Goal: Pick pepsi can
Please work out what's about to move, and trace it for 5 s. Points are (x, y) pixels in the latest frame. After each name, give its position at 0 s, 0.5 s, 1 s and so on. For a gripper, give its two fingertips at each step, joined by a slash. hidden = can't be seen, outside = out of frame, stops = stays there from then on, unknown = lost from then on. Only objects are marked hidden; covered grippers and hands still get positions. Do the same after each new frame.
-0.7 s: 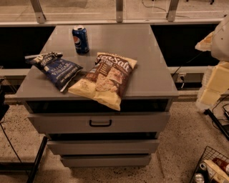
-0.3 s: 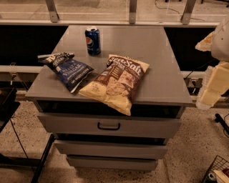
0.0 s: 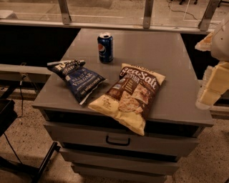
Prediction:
robot gripper: (203, 108)/(199, 103) (195, 99)/(191, 94) (173, 82)/(170, 77) (144, 62)/(142, 56) (131, 54)/(130, 48) (127, 52)/(126, 47) (119, 50)/(119, 44) (112, 48)/(112, 42) (106, 50)/(107, 43) (98, 51)/(100, 43) (97, 50)/(99, 43)

